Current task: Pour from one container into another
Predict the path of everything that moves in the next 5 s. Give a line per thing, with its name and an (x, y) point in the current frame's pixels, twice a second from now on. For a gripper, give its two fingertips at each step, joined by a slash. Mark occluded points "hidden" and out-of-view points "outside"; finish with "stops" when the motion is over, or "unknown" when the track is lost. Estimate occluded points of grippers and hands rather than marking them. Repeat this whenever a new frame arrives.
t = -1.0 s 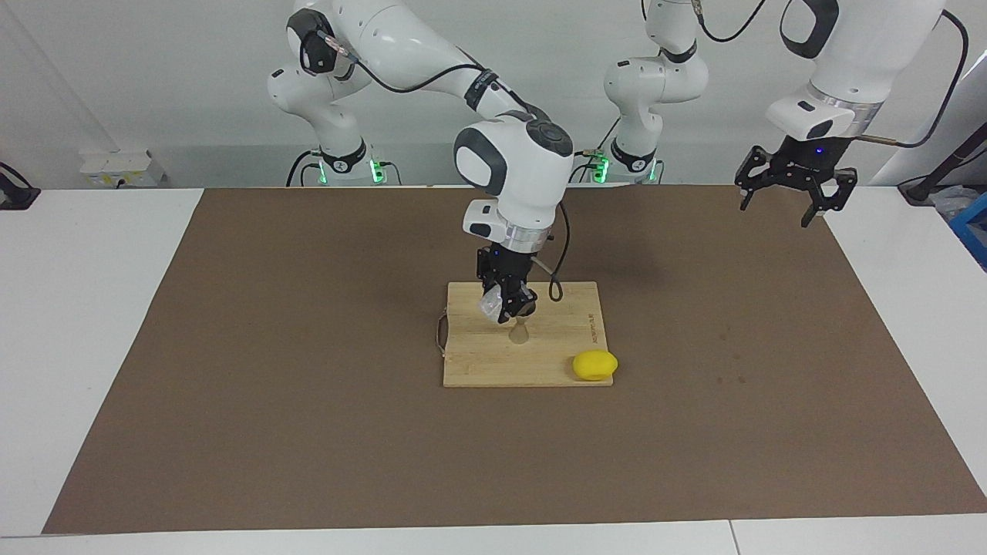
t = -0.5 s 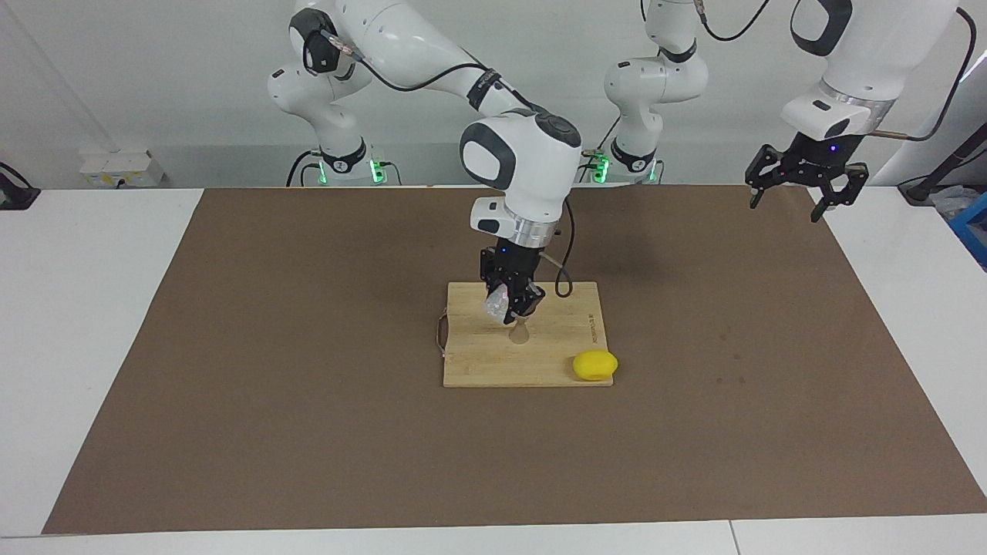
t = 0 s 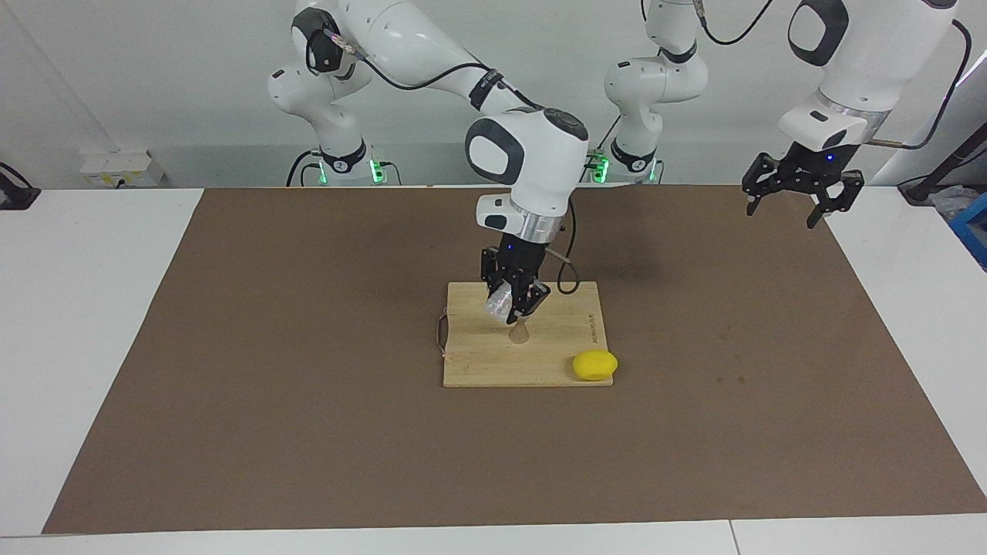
small clear plastic cup: (501, 302) (504, 301) (504, 301) (503, 301) (501, 302) (495, 304) (487, 306) (460, 310) (412, 315) (350, 320) (329, 322)
robot's left gripper: (754, 212)/(810, 223) (759, 230)/(815, 240) stops
robot's right gripper: (492, 305)/(510, 321) (495, 304)/(515, 318) (493, 305)/(513, 319) (493, 305)/(513, 319) (491, 306)/(511, 320) (491, 306)/(510, 320) (481, 304)/(497, 321) (462, 309)/(471, 329) (411, 316)/(414, 338) (353, 319)/(352, 340) (331, 319)/(330, 339)

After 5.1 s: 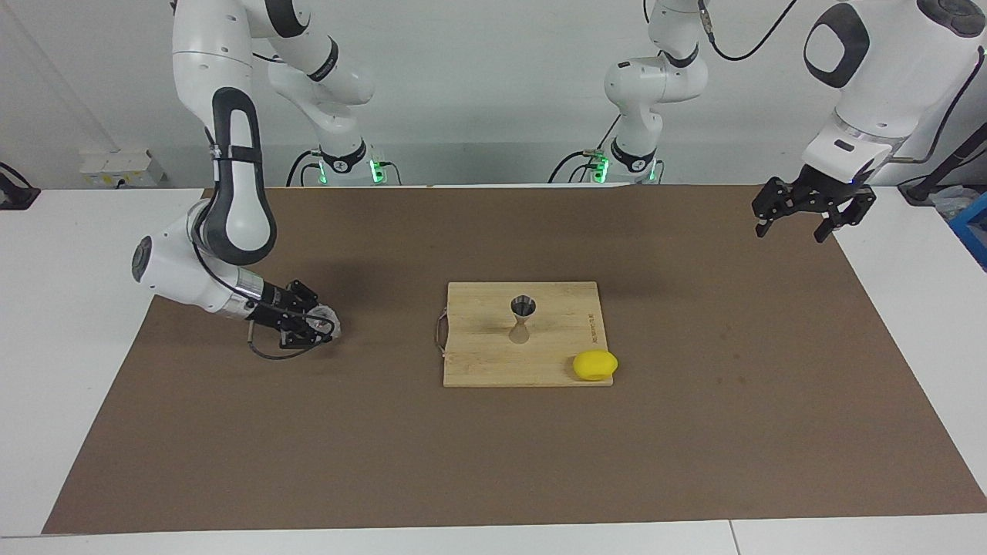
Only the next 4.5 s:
robot's right gripper: (331, 318)/(330, 339) (326, 313)/(325, 341) (312, 306)/(308, 342) (281, 298)/(280, 333) (277, 285)/(299, 309) (288, 275)/(328, 287) (280, 263)/(329, 265) (266, 240)/(323, 242) (251, 219)/(306, 225) (241, 213)/(296, 221)

